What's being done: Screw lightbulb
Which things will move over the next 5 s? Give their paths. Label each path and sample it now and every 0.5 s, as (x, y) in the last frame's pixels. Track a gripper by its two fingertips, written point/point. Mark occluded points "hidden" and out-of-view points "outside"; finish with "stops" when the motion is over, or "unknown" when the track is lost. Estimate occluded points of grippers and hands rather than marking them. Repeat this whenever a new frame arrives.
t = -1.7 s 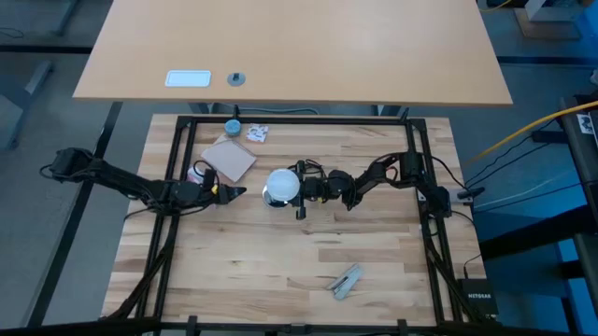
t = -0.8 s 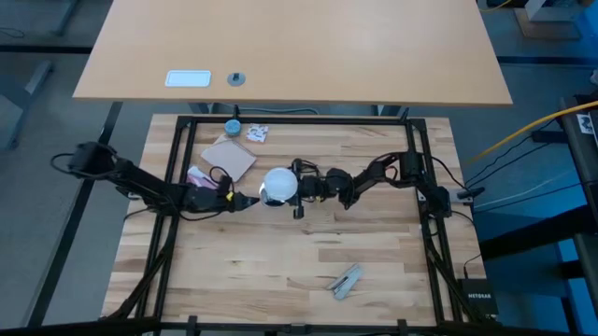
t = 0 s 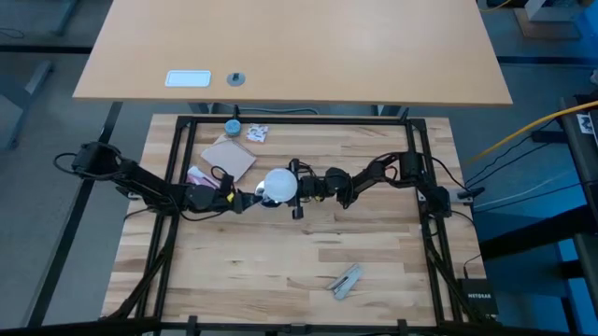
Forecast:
round chrome lamp base: (270, 193) (269, 195) (268, 196) (266, 192) (266, 186) (267, 181) (272, 186) (270, 187) (271, 191) stops
black power cord: (310, 187) (309, 192) (307, 198) (304, 206) (301, 209) (299, 207) (303, 208) stops
robot's left gripper: (261, 197)/(263, 198) (262, 196)/(262, 197) (262, 192)/(263, 192) (261, 179)/(262, 178) (261, 172)/(261, 173) (257, 177)/(260, 180) (255, 191)/(258, 194) (256, 199)/(259, 200) stops
robot's right gripper: (269, 194)/(268, 183) (270, 202)/(269, 190) (273, 209)/(270, 198) (273, 209)/(269, 198) (269, 194)/(268, 183) (267, 182)/(269, 172) (268, 185)/(270, 176) (267, 188)/(268, 179) (267, 196)/(266, 185) stops

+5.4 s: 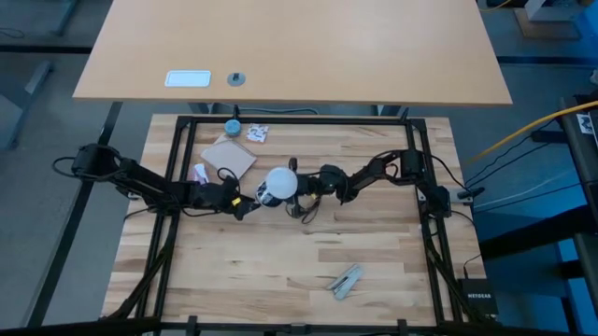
black power cord: (303, 205) (310, 193) (310, 193) (310, 193) (312, 193) (314, 193) (314, 193) (313, 195) (312, 200) (314, 207) (315, 213)
robot's left gripper: (256, 201)/(261, 206) (257, 206)/(261, 210) (257, 197)/(261, 200) (256, 189)/(261, 190) (266, 194)/(272, 195) (270, 195)/(273, 197) (266, 195)/(268, 195) (263, 181)/(264, 181) (262, 174)/(263, 174) (263, 164)/(266, 167) (270, 195)/(270, 197)
robot's right gripper: (267, 193)/(267, 182) (266, 188)/(267, 178) (266, 189)/(267, 178) (266, 189)/(267, 178) (267, 189)/(267, 179) (267, 195)/(266, 185) (269, 205)/(267, 195) (269, 205)/(267, 195) (269, 203)/(267, 193) (267, 191)/(267, 181) (268, 183)/(270, 173)

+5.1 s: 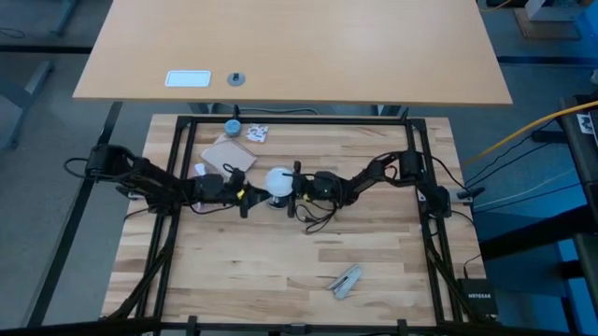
white globe lightbulb: (279, 182) (281, 168) (277, 164) (274, 162) (273, 164) (273, 165) (276, 163) stops
round chrome lamp base: (278, 195) (281, 183) (277, 181) (274, 179) (274, 180) (274, 181) (277, 179) stops
black power cord: (316, 215) (314, 212) (309, 209) stops
robot's left gripper: (269, 198)/(270, 201) (267, 206)/(267, 209) (282, 213)/(282, 217) (284, 217)/(284, 222) (280, 229)/(279, 234) (291, 220)/(291, 225) (275, 215)/(276, 220) (272, 200)/(273, 204) (282, 211)/(282, 212) (284, 212)/(284, 219) (282, 205)/(282, 213)
robot's right gripper: (268, 183)/(270, 174) (269, 179)/(272, 170) (268, 170)/(273, 162) (264, 169)/(269, 162) (264, 175)/(269, 167) (264, 179)/(267, 170) (263, 181)/(266, 173) (270, 166)/(276, 160) stops

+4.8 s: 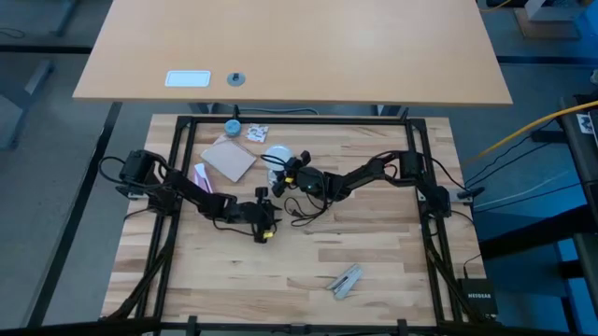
white globe lightbulb: (278, 160) (278, 161) (276, 162) (276, 162) (279, 159) (282, 157) (284, 156) (283, 156) (282, 156) (279, 166) (275, 182)
round chrome lamp base: (279, 176) (279, 177) (278, 178) (278, 178) (281, 176) (283, 174) (284, 173) (283, 173) (283, 173) (280, 183) (275, 199)
black power cord: (305, 209) (305, 209) (305, 209) (305, 209) (305, 209) (305, 209) (304, 209) (300, 211) (291, 213) (279, 217) (268, 223)
robot's left gripper: (282, 210)/(282, 218) (276, 215)/(276, 222) (279, 215)/(276, 221) (284, 212)/(280, 218) (286, 211)/(282, 215) (287, 206)/(283, 210) (286, 208)/(286, 209) (281, 216)/(281, 216) (268, 232)/(268, 232) (239, 223)/(239, 223) (222, 217)/(222, 217)
robot's right gripper: (270, 167)/(276, 160) (269, 167)/(275, 160) (267, 171)/(273, 163) (269, 168)/(275, 161) (273, 164)/(279, 157) (275, 161)/(282, 155) (277, 160)/(284, 154) (274, 162)/(281, 156) (274, 162)/(281, 156) (269, 167)/(275, 160) (261, 187)/(264, 179)

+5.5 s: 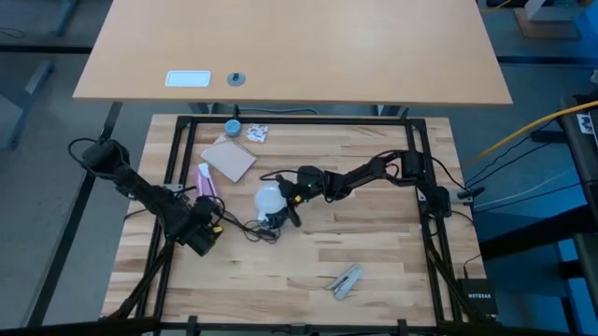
white globe lightbulb: (270, 198) (270, 206) (268, 185) (269, 176) (270, 172) (271, 170) (272, 168) stops
round chrome lamp base: (270, 216) (272, 222) (268, 201) (270, 191) (272, 188) (273, 185) (274, 184) stops
black power cord: (257, 230) (288, 246) (284, 234) (286, 229) (288, 226) (288, 224) (289, 223) (290, 222) (291, 220) stops
robot's left gripper: (209, 212)/(209, 212) (211, 219)/(212, 219) (233, 236)/(237, 242) (257, 224)/(259, 228) (271, 208)/(273, 212) (280, 214)/(283, 217) (284, 218)/(289, 220) (289, 215)/(294, 217) stops
robot's right gripper: (265, 218)/(262, 209) (266, 220)/(263, 211) (261, 195)/(262, 186) (262, 185)/(265, 176) (263, 180)/(267, 172) (263, 180)/(267, 171) (265, 173)/(270, 165) stops

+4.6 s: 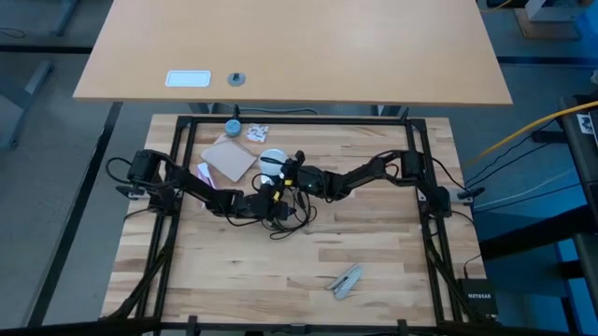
round chrome lamp base: (274, 180) (273, 180) (273, 180) (271, 186) (271, 188) (270, 188) (278, 175) (278, 174) (278, 173) stops
black power cord: (292, 217) (292, 217) (292, 217) (293, 221) (294, 222) (294, 222) (295, 214) (298, 211) (301, 209) (302, 206) (304, 203)
robot's left gripper: (291, 212)/(296, 212) (292, 213)/(294, 213) (293, 212)/(293, 212) (292, 222)/(295, 222) (294, 223)/(296, 222) (289, 217)/(291, 217) (289, 221)/(291, 221) (295, 212)/(299, 212) (295, 214)/(301, 212) (300, 210)/(306, 208) (299, 205)/(306, 203)

